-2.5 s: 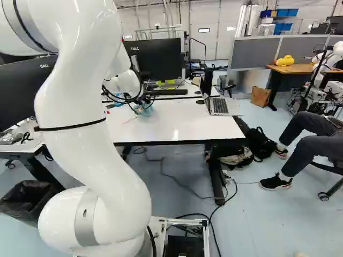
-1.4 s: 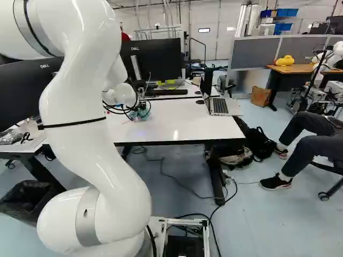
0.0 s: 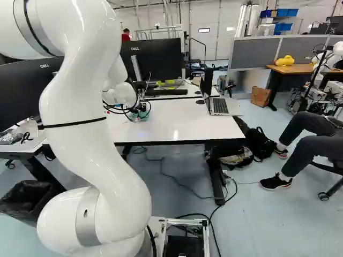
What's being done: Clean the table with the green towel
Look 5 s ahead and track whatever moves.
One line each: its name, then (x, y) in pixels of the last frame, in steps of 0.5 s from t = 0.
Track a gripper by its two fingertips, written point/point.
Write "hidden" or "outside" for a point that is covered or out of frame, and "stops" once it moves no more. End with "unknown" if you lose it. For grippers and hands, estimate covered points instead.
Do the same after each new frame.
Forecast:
green towel: (139, 114) (136, 114) (130, 117) (124, 120) (126, 121) (130, 122) (132, 120) (133, 117) (130, 116) (124, 117) (121, 120)
robot's right gripper: (142, 114)/(146, 113) (138, 114)/(143, 113) (132, 117)/(137, 116) (126, 119)/(130, 119) (124, 123)/(129, 122) (131, 122)/(136, 122) (139, 119)/(143, 119) (139, 116)/(143, 115) (133, 115)/(137, 114) (126, 117)/(130, 116) (121, 120)/(125, 119)

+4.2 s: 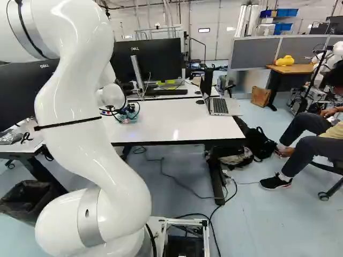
green towel: (128, 116) (122, 118) (121, 121) (121, 124) (129, 123) (132, 119) (134, 117) (135, 116) (139, 116) (146, 115) (149, 113)
robot's right gripper: (130, 115)/(134, 114) (123, 118)/(128, 117) (120, 122)/(124, 121) (123, 123)/(128, 122) (131, 122)/(136, 121) (135, 118)/(139, 117) (136, 115)/(140, 114) (136, 113)/(140, 112) (141, 113)/(145, 112) (147, 112)/(151, 112) (151, 111)/(156, 111)

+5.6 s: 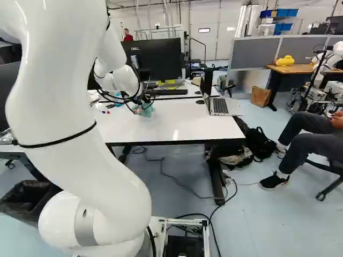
green towel: (145, 109) (136, 106) (130, 109) (125, 112) (125, 116) (125, 117) (125, 118) (125, 118) (125, 118) (124, 118) (123, 120)
robot's right gripper: (146, 106)/(150, 105) (138, 102)/(142, 101) (131, 104)/(136, 104) (127, 109)/(131, 108) (127, 113)/(132, 112) (128, 114)/(132, 113) (128, 115)/(132, 114) (128, 117)/(133, 116) (128, 117)/(133, 116) (126, 117)/(130, 116) (122, 120)/(126, 119)

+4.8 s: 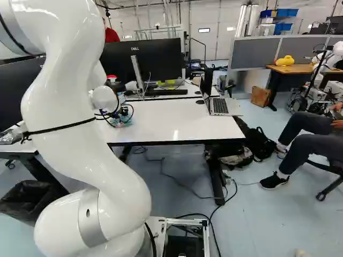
green towel: (122, 119) (126, 120) (129, 120) (127, 121) (123, 122) (123, 124) (127, 122) (128, 121) (130, 118) (136, 115) (140, 112)
robot's right gripper: (123, 119)/(127, 118) (124, 121)/(129, 120) (132, 119)/(136, 119) (131, 117)/(135, 117) (124, 120)/(129, 119) (124, 123)/(129, 122) (130, 121)/(135, 120) (130, 118)/(134, 117) (132, 115)/(137, 114) (139, 112)/(144, 111) (143, 108)/(148, 108)

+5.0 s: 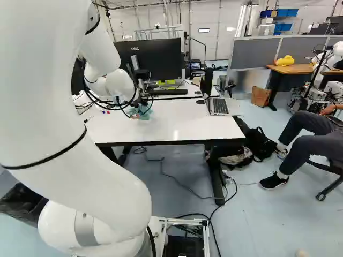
green towel: (140, 112) (144, 112) (151, 112) (159, 112) (167, 112) (173, 110) (175, 117) stops
robot's right gripper: (143, 108)/(148, 108) (146, 108)/(151, 108) (154, 108)/(159, 108) (162, 108)/(167, 108) (170, 107)/(175, 107) (178, 105)/(183, 106) (175, 105)/(185, 106) (170, 104)/(190, 105) (169, 104)/(190, 106) (167, 106)/(187, 107) (162, 109)/(183, 110)

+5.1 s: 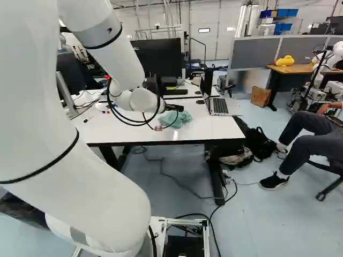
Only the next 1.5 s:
robot's right gripper: (161, 110)/(182, 111) (154, 116)/(176, 116) (149, 120)/(172, 120) (147, 123)/(170, 123)

